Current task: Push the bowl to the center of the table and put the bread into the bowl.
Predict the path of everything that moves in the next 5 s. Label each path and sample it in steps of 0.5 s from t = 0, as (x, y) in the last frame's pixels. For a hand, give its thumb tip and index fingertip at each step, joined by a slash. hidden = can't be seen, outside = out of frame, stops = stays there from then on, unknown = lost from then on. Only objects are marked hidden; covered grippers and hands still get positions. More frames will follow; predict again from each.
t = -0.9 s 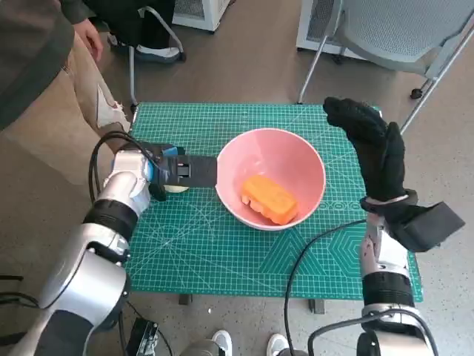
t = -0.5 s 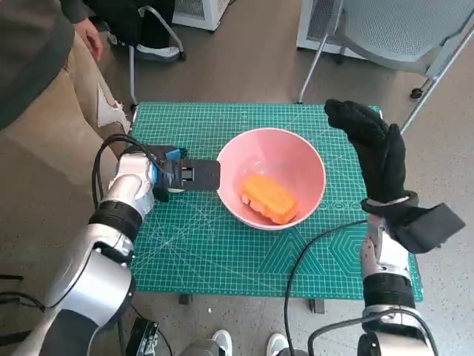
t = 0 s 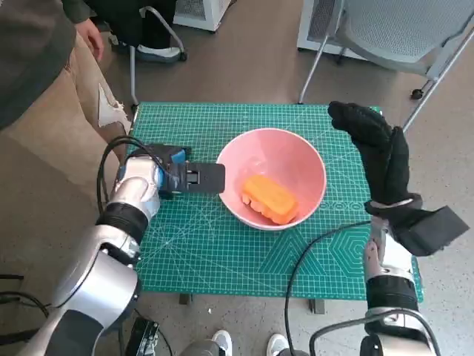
round bread bun: hidden (184, 184) hidden (189, 176) (187, 170) (184, 147) (180, 124) (196, 115) (222, 127) (259, 153) (271, 171)
left robot hand: (172, 194)/(189, 156) (176, 199)/(193, 158) (179, 195)/(193, 158) (182, 193)/(194, 158) (179, 185)/(192, 151) (176, 160)/(191, 125) (172, 135)/(189, 99) (184, 134)/(204, 84) (207, 147)/(234, 95) (238, 166)/(274, 121) (250, 180)/(288, 145)
right robot hand: (398, 128)/(331, 105) (401, 131)/(335, 108) (405, 132)/(338, 108) (405, 131)/(337, 107) (402, 129)/(335, 107) (396, 126)/(330, 105) (391, 124)/(324, 104) (388, 122)/(322, 103) (386, 122)/(320, 105) (387, 123)/(322, 105) (392, 125)/(326, 105)

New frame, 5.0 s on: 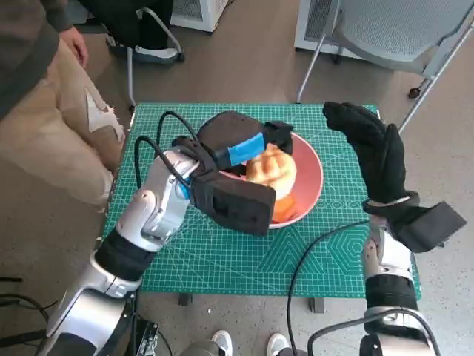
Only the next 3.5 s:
left robot hand: (250, 180)/(288, 145) (250, 179)/(287, 143) (246, 175)/(289, 130) (239, 161)/(267, 99) (232, 144)/(239, 63) (220, 139)/(224, 56) (208, 138)/(212, 56) (195, 137)/(201, 56)
right robot hand: (392, 125)/(326, 105) (395, 123)/(329, 102) (395, 123)/(329, 102) (397, 119)/(329, 96) (400, 114)/(328, 89) (393, 108)/(319, 81) (383, 102)/(307, 74) (374, 95)/(296, 66)

